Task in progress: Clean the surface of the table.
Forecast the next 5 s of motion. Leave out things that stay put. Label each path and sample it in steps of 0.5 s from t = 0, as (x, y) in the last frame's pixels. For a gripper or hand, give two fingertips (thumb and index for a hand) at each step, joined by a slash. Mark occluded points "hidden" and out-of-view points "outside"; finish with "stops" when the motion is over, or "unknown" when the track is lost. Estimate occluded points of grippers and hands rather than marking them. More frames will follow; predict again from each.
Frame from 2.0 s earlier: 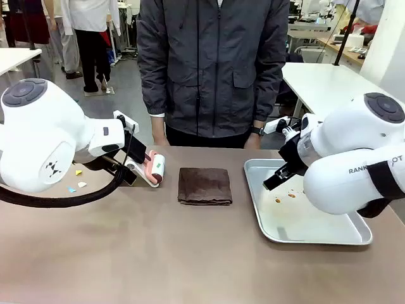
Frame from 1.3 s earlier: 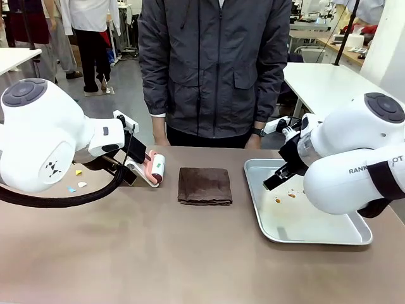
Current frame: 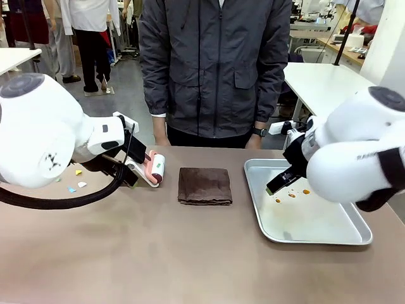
robot's left gripper: (133, 187)/(110, 175) (123, 162)/(97, 166) (22, 113)/(9, 135) outside outside outside outside (26, 97)/(12, 124) (88, 112)/(67, 129) (111, 131)/(89, 144) (111, 133)/(88, 147)
robot's right gripper: (291, 181)/(268, 191) (318, 180)/(295, 169) (384, 157)/(374, 128) outside outside outside outside (390, 151)/(382, 124) (302, 154)/(284, 133) (254, 185)/(230, 171) (252, 186)/(228, 171)

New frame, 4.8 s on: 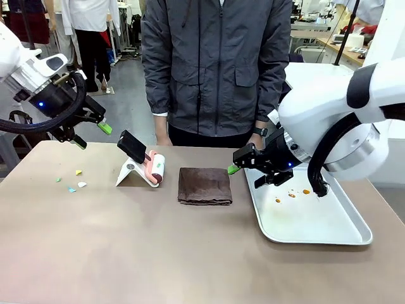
pink lint roller with black handle: (143, 159) (143, 159) (143, 159) (143, 159) (143, 159) (143, 159) (143, 159) (143, 158) (145, 155) (147, 152) (149, 145)
robot's left gripper: (110, 134)/(87, 147) (111, 133)/(89, 147) (122, 136)/(101, 153) (136, 134)/(117, 151) (139, 134)/(120, 152) (140, 135)/(121, 152) (137, 143)/(131, 149) (135, 146)/(134, 146) (137, 144)/(132, 148) (137, 143)/(132, 147) (141, 132)/(137, 137)
robot's right gripper: (254, 186)/(229, 171) (251, 185)/(226, 171) (231, 183)/(207, 172) (232, 188)/(208, 181) (236, 184)/(211, 179) (232, 185)/(206, 180) (224, 188)/(213, 186) (220, 186)/(217, 185) (219, 185)/(216, 184) (218, 184)/(217, 184) (220, 182)/(218, 181)

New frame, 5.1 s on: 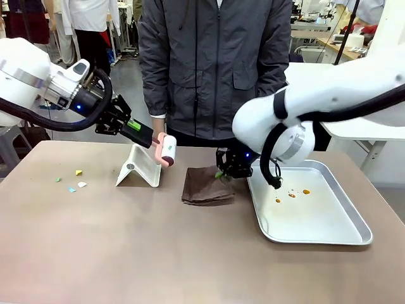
pink lint roller with black handle: (150, 142) (117, 130) (52, 136) (29, 156) (5, 167) (3, 164) (2, 162) (2, 162) (2, 162) (2, 162) (3, 168)
brown cloth: (208, 186) (205, 136) (252, 177) (329, 153) (378, 165) (384, 174) (387, 178) stops
hand on the left: (168, 149)/(164, 158) (170, 148)/(165, 158) (171, 148)/(167, 158) (171, 148)/(167, 158) (171, 148)/(167, 158) (171, 148)/(166, 158) (170, 148)/(165, 157) (161, 124)/(155, 131) (139, 122)/(121, 129) (121, 132)/(92, 138) (121, 130)/(92, 137)
robot's left gripper: (140, 129)/(136, 133) (103, 115)/(101, 121) (31, 126)/(34, 132) outside outside outside outside outside outside outside outside
robot's right gripper: (218, 176)/(216, 175) (210, 124)/(209, 122) (257, 157)/(257, 154) (339, 130)/(340, 128) (395, 149)/(397, 146) (402, 162)/(403, 159) stops

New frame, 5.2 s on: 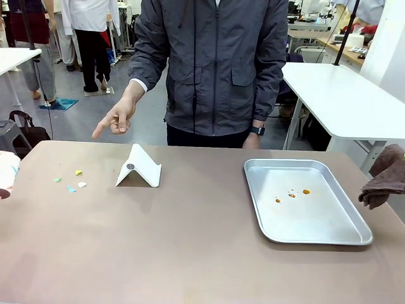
pink lint roller with black handle: (5, 174) (11, 183) (16, 181) (20, 179) (24, 177) (35, 175) (57, 171) (64, 168) (38, 160) (18, 160) (9, 169)
green paper scrap: (58, 180) (58, 180) (58, 180) (58, 180) (58, 180) hidden (80, 168) hidden hidden (45, 150) (23, 157)
blue paper scrap: (72, 189) (72, 189) (72, 189) (72, 189) (72, 189) (72, 189) hidden hidden hidden (47, 158) (27, 165)
hand on the left: (123, 131)/(93, 137) (121, 132)/(92, 138) (120, 134)/(91, 140) (119, 135)/(91, 142) (117, 137)/(90, 145) (135, 136)/(123, 144) (153, 148)/(149, 158) (141, 152)/(136, 161) (144, 152)/(140, 161) (157, 151)/(153, 160) (179, 148)/(175, 158)
hand on the right: (242, 149)/(246, 159) (243, 150)/(247, 159) (243, 150)/(247, 160) (241, 150)/(245, 159) (240, 150)/(243, 159) (235, 149)/(239, 159) (232, 149)/(235, 159) (238, 149)/(241, 159) (242, 150)/(245, 160) (248, 151)/(251, 160) (256, 151)/(259, 161)
robot's left gripper: outside outside outside outside (5, 167)/(1, 173) (17, 164)/(13, 170) (43, 161)/(40, 166) (57, 159)/(53, 165) (27, 140)/(26, 146) outside outside

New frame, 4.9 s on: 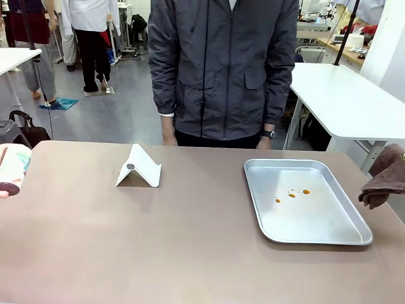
brown cloth: (387, 178) (387, 178) (387, 178) (387, 178) (387, 178) (362, 176) (334, 174) (324, 184) (313, 189) (299, 193) (280, 197)
robot's right gripper: (402, 160)/(403, 157) (402, 160)/(403, 157) (402, 160)/(403, 157) (402, 160)/(403, 157) (402, 160)/(403, 157) (362, 162)/(363, 159) (338, 159)/(337, 158) (325, 180)/(324, 179) (309, 188)/(308, 187) (296, 192)/(294, 191) (273, 199)/(272, 198)

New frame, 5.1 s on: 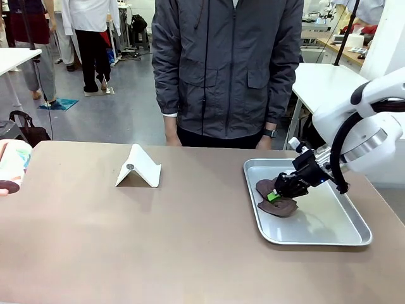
pink lint roller with black handle: (9, 166) (9, 166) (9, 166) (9, 166) (9, 166) (9, 166) (9, 166) (9, 166) (21, 156) (40, 139) (55, 126)
brown cloth: (276, 198) (281, 199) (305, 200) (320, 193) (328, 172) (334, 159) (336, 159) (338, 159) (322, 156) (294, 151) (272, 148)
green paper scrap: (23, 153) (23, 153) (23, 153) (23, 153) (23, 153) (23, 153) (23, 153) (23, 153) (43, 145) (77, 133) (104, 123)
blue paper scrap: (27, 161) (27, 161) (27, 161) (27, 161) (27, 161) (27, 161) (27, 161) (27, 161) (47, 154) (79, 142) (105, 132)
robot's left gripper: outside outside outside outside outside outside outside outside outside outside (61, 114)/(58, 121)
robot's right gripper: (271, 200)/(269, 199) (273, 202)/(272, 201) (302, 202)/(301, 201) (315, 194)/(314, 193) (314, 164)/(314, 162) (345, 140)/(347, 137) (348, 141)/(349, 139) (348, 141)/(349, 139) (348, 141)/(349, 139) (332, 139)/(334, 136) (255, 131)/(256, 128)

